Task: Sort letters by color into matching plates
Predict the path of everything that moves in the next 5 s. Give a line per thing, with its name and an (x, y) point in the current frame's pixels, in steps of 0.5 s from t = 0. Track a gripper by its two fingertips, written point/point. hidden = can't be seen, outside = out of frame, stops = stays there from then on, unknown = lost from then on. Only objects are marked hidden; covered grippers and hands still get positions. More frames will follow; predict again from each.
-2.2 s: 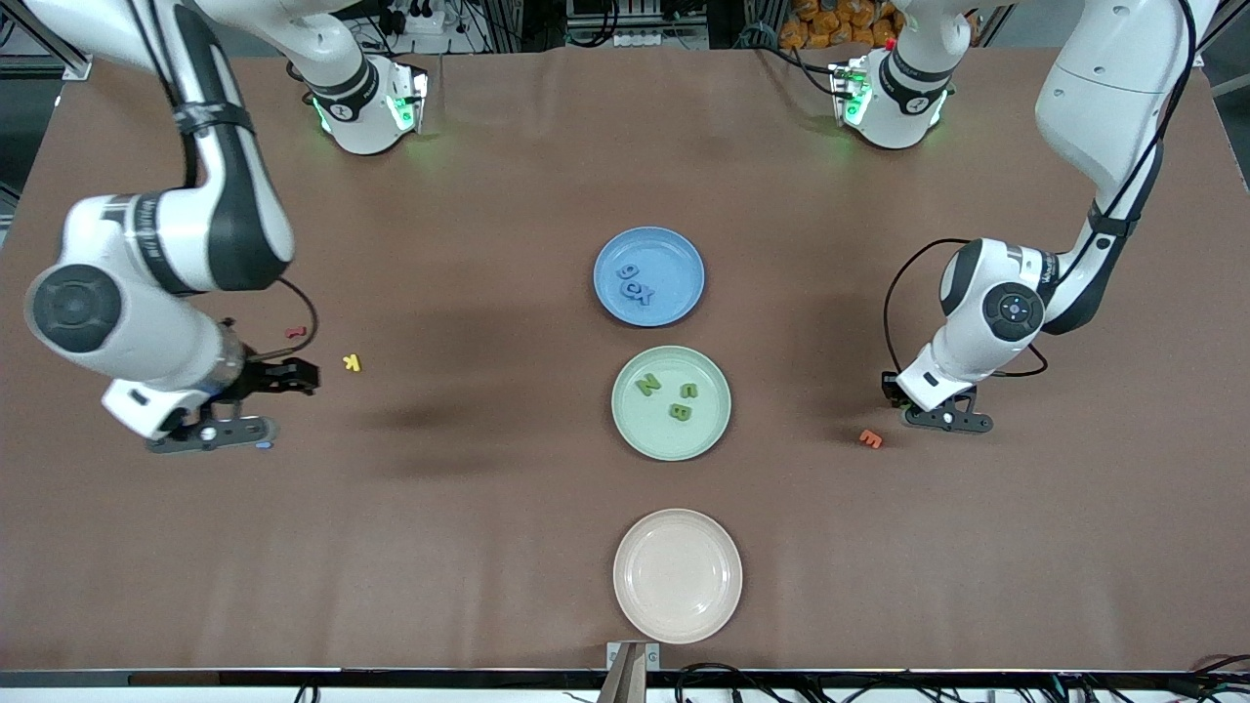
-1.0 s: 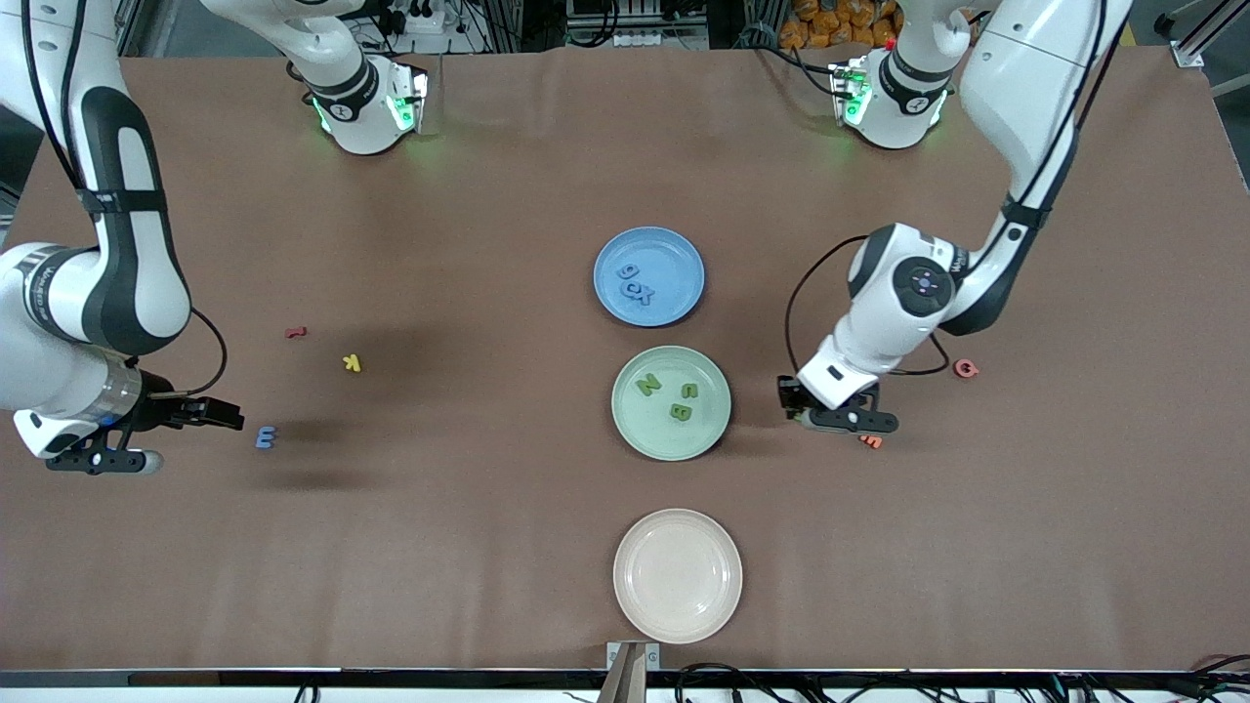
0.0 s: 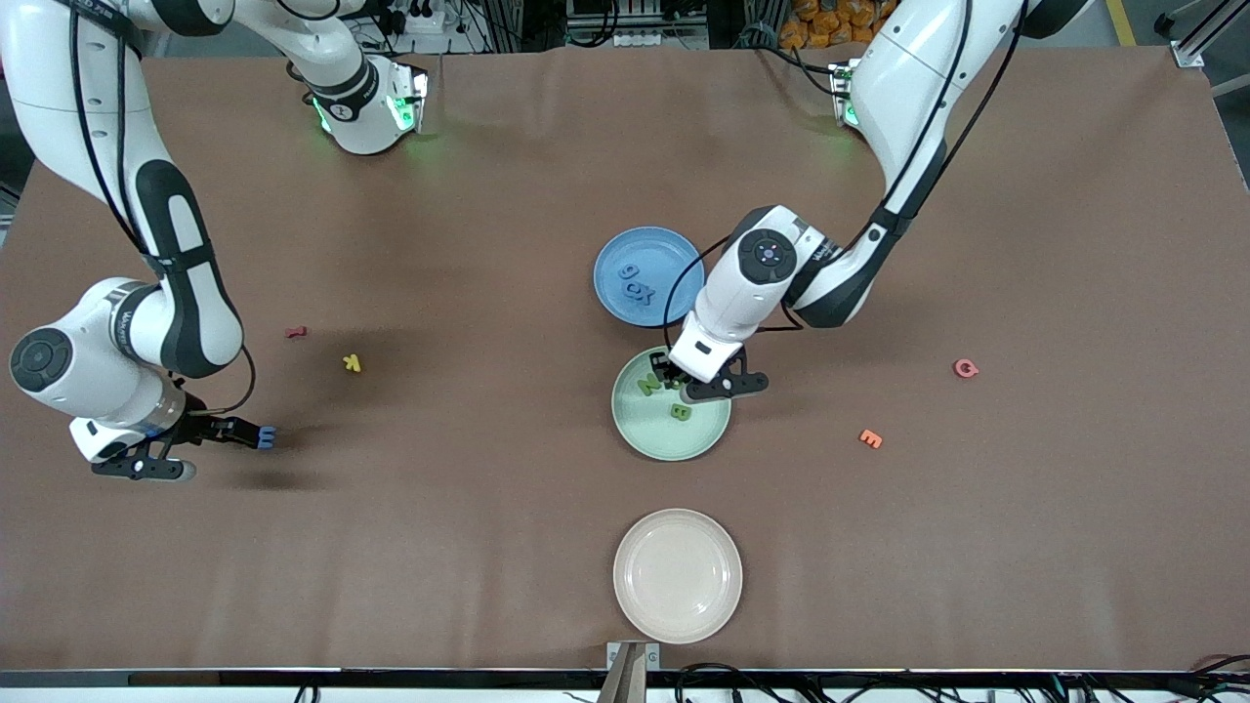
robot's left gripper: (666, 384)/(682, 382) (657, 381)/(682, 376) (654, 392)/(702, 382) (735, 414)/(789, 402) (843, 414)/(904, 416) (941, 381)/(1008, 382) (993, 338)/(1070, 336) (1029, 301)/(1112, 298) (1043, 278)/(1128, 275) (1038, 273)/(1121, 270) (1036, 268)/(1118, 264)
robot's right gripper: (202, 439)/(254, 443) (213, 438)/(264, 441) (229, 441)/(278, 444) (252, 443)/(277, 444) (258, 444)/(274, 444) (256, 445)/(271, 445) (264, 441)/(279, 442) (346, 431)/(361, 434) (450, 400)/(465, 402) (545, 347)/(560, 348) (600, 305)/(615, 305)

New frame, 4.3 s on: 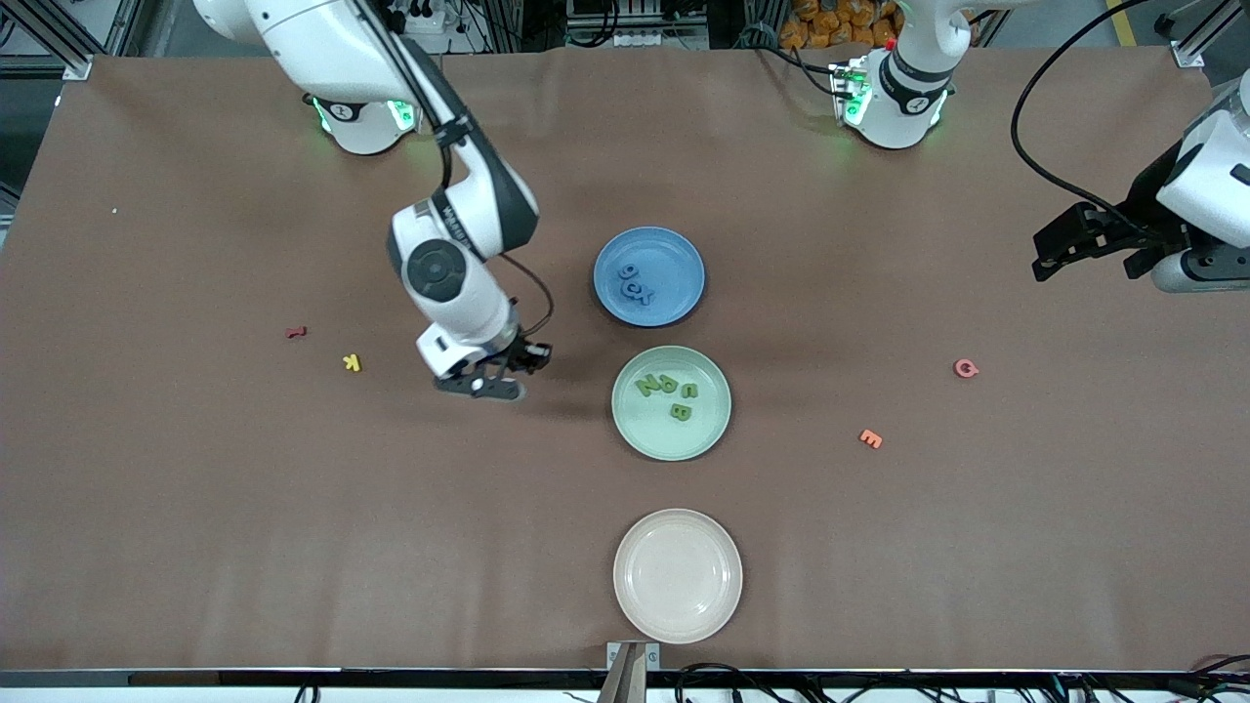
robot's right gripper: (517, 366)/(532, 368) (581, 317)/(595, 318) (620, 290)/(638, 290) (601, 288)/(646, 289) (543, 334)/(597, 338) (407, 404)/(465, 410) (266, 437)/(328, 442) (161, 431)/(227, 436) (101, 338)/(170, 342) (54, 258)/(130, 259) (30, 238)/(109, 240)

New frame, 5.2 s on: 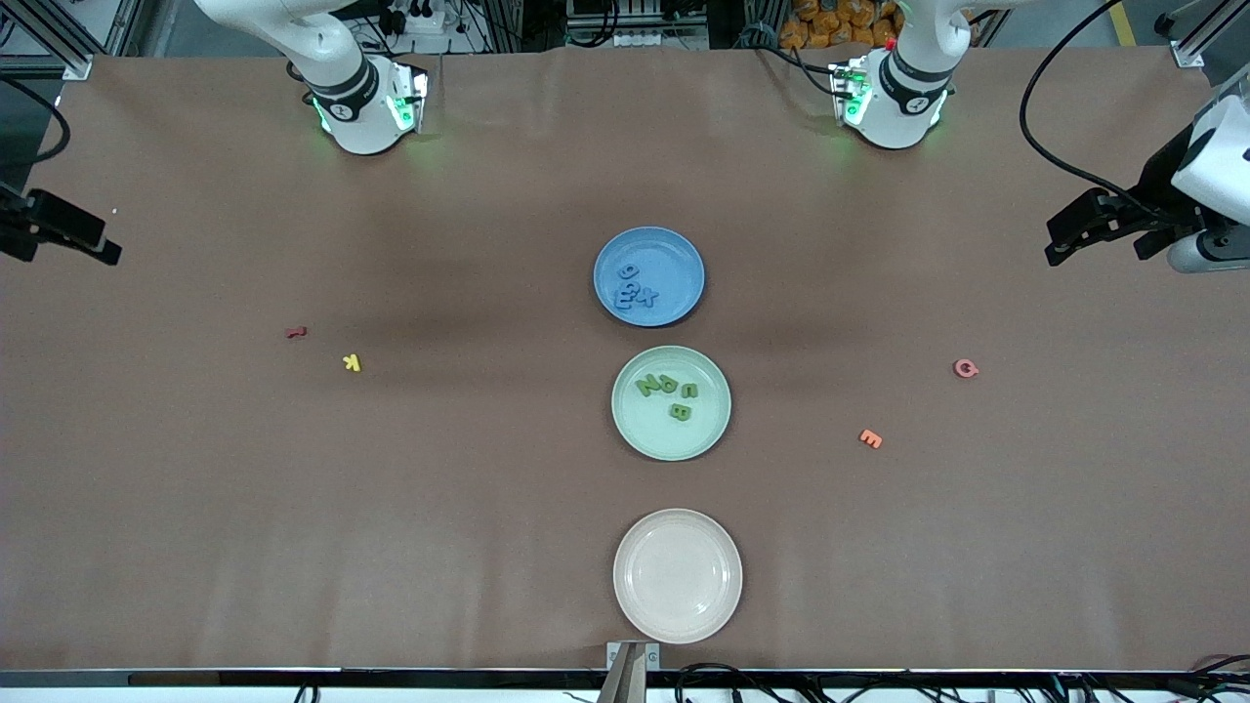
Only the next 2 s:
robot's right gripper: (41, 255)/(118, 258) (67, 271)/(142, 274) (88, 272)/(163, 272) stops

